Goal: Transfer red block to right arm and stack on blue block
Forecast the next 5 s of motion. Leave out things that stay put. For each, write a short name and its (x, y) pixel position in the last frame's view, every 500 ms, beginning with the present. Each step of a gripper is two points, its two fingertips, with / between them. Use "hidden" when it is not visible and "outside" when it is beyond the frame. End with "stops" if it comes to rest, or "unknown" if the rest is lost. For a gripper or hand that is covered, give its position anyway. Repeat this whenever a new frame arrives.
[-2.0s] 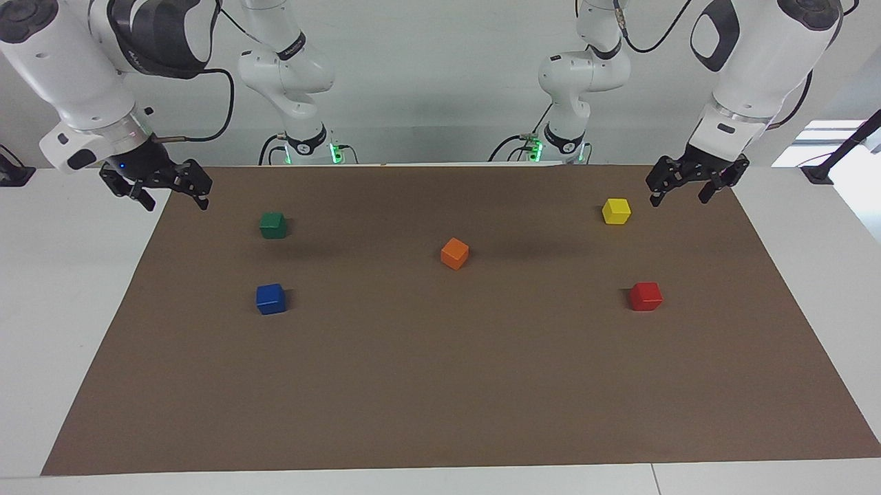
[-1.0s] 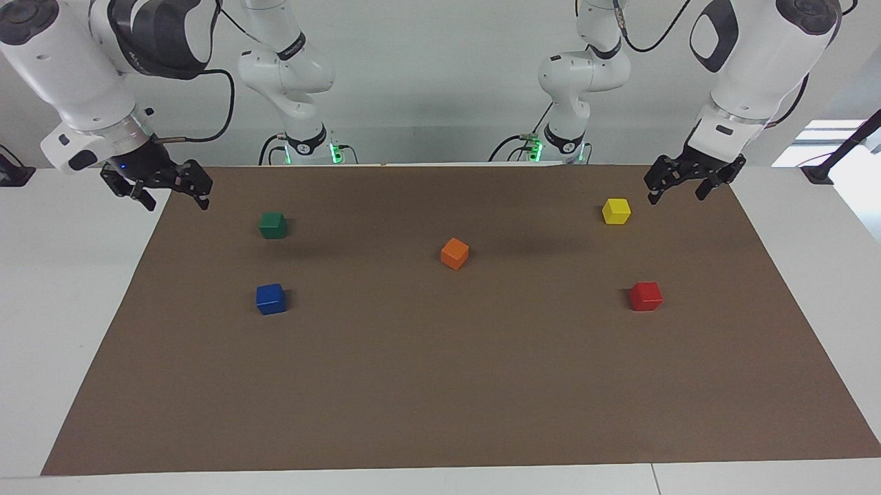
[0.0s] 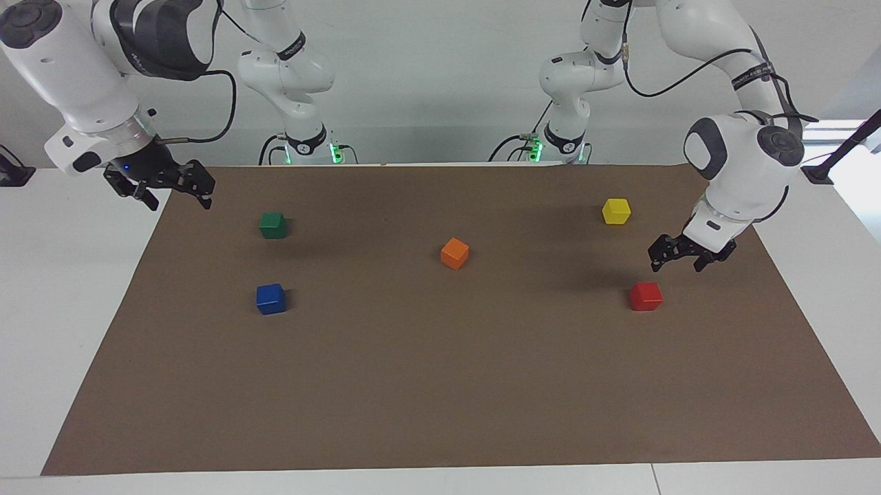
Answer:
red block: (646, 296) (646, 296) (646, 296) (646, 296) (646, 296) (646, 296) (643, 298) (635, 300) (608, 272) (564, 238) (486, 212)
robot's left gripper: (658, 270)/(697, 269) (648, 286)/(686, 287) (639, 300)/(676, 301) (635, 300)/(672, 301) (631, 300)/(668, 301) (629, 300)/(665, 301) (633, 303)/(653, 303) (626, 309)/(641, 303) (602, 284)/(612, 272) (559, 249)/(563, 236) (473, 224)/(474, 207)
robot's right gripper: (157, 206)/(206, 205) (162, 206)/(211, 205) (164, 206)/(213, 204) (167, 204)/(215, 203) (167, 204)/(215, 203) (167, 204)/(215, 203) (167, 204)/(215, 203) (174, 205)/(221, 203) (232, 204)/(263, 187) (275, 184)/(278, 152) (306, 196)/(289, 163)

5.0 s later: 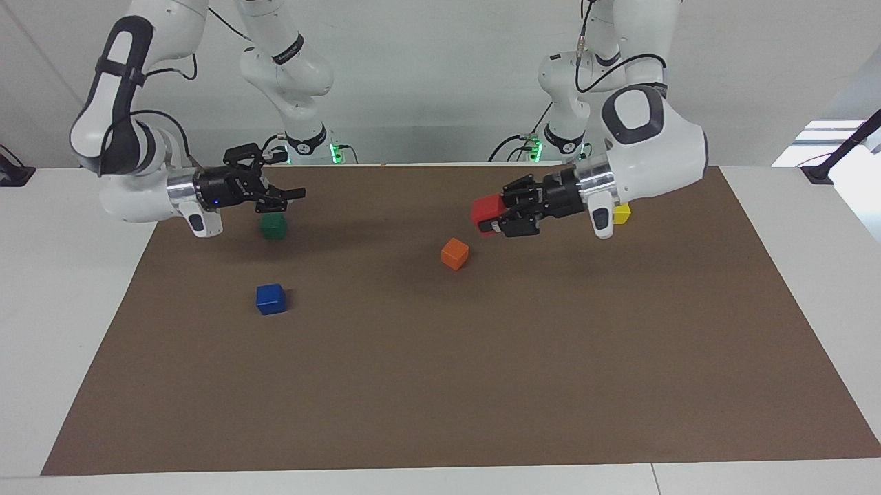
red block: (490, 213) (433, 202) (409, 197) (395, 198) (391, 201) (388, 203) (390, 206) (393, 212) stops
robot's left gripper: (480, 225)/(481, 208) (424, 215)/(422, 195) (402, 211)/(399, 191) (388, 210)/(384, 190) (382, 216)/(377, 195) (383, 218)/(378, 197) (383, 219)/(378, 198) (390, 231)/(384, 210) stops
robot's right gripper: (305, 192)/(289, 158) (316, 214)/(288, 185) (339, 231)/(315, 205) (357, 236)/(334, 212) (379, 236)/(359, 213) (389, 237)/(370, 214) (390, 237)/(371, 214) (390, 233)/(372, 209) (397, 232)/(379, 208) (402, 231)/(386, 209) (405, 227)/(395, 213)

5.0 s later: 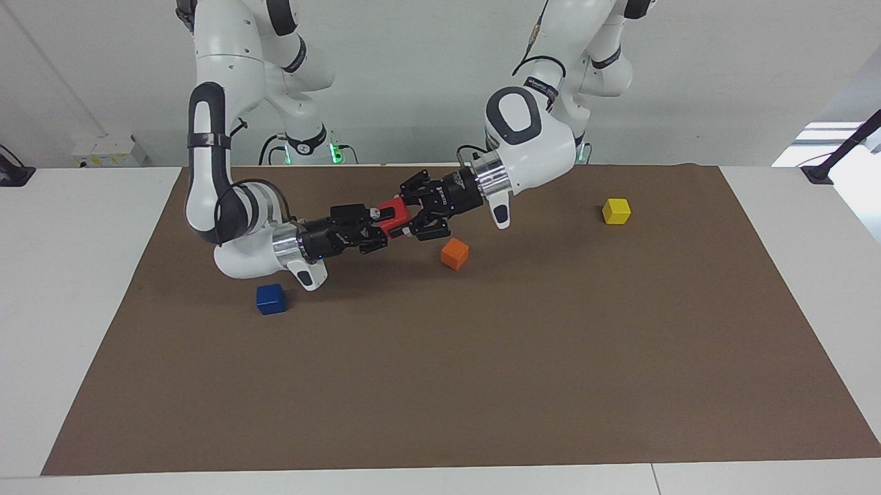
red block: (394, 216) (394, 216) (399, 218) (401, 221) (401, 223) (395, 223) (383, 208) (350, 187) (303, 180) (260, 188) (249, 224)
robot's left gripper: (390, 232)/(383, 210) (390, 232)/(384, 211) (397, 238)/(386, 202) (413, 244)/(402, 205) (458, 249)/(452, 214) (541, 248)/(543, 219) (587, 240)/(609, 220) (638, 216)/(668, 197) (658, 194)/(697, 183) (663, 195)/(703, 185) (662, 192)/(705, 187)
robot's right gripper: (405, 227)/(395, 212) (405, 227)/(396, 213) (409, 228)/(401, 214) (410, 228)/(401, 215) (410, 230)/(402, 217) (409, 232)/(401, 218) (390, 212)/(388, 195) (354, 198)/(363, 185) (294, 190)/(314, 184) (245, 188)/(272, 187) (232, 237)/(259, 236)

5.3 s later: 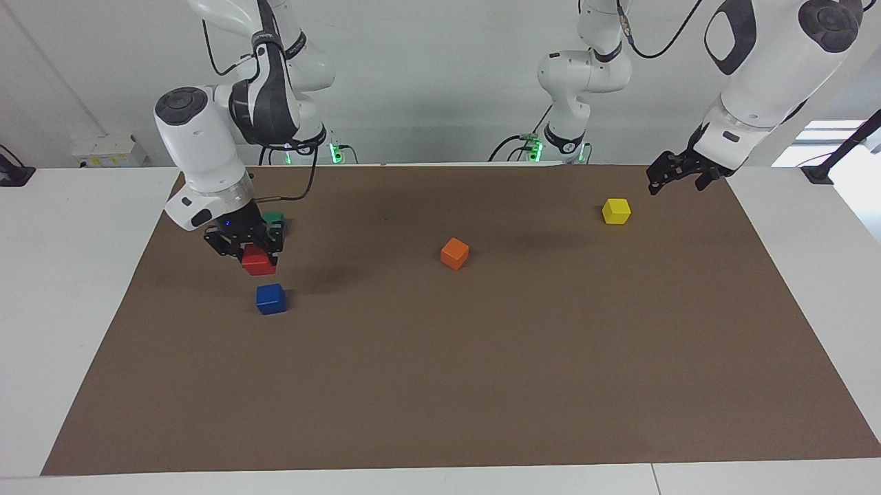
red block: (259, 258) (260, 270) (255, 280) (253, 285) (257, 289) stops
robot's right gripper: (247, 264)/(273, 262) (248, 274)/(273, 271) (244, 285)/(269, 281) (241, 290)/(266, 287) (243, 295)/(268, 292) (252, 299)/(276, 295) stops

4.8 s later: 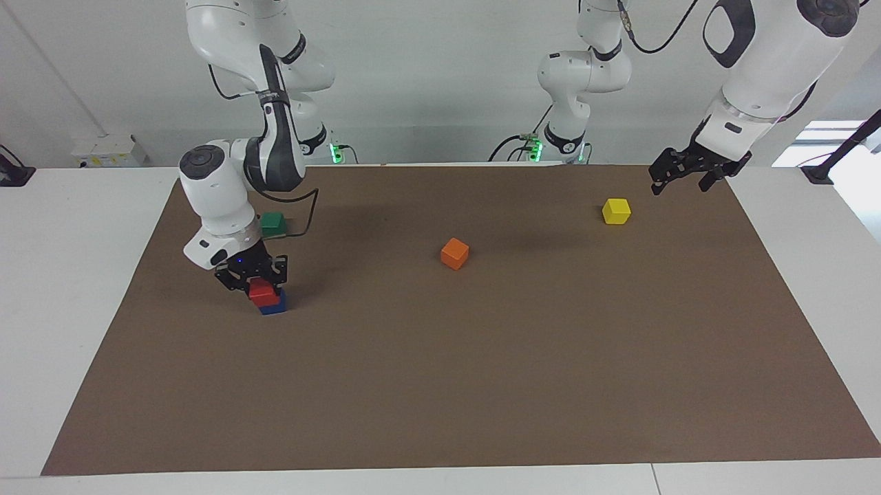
robot's right gripper: (252, 296)/(276, 293) (252, 296)/(276, 292) (246, 293)/(283, 288) (243, 293)/(284, 287) (235, 283)/(277, 277) (224, 244)/(269, 239) (208, 192)/(255, 188) (174, 191)/(225, 189) (163, 192)/(215, 191) (166, 193)/(217, 193) (172, 193)/(222, 193)

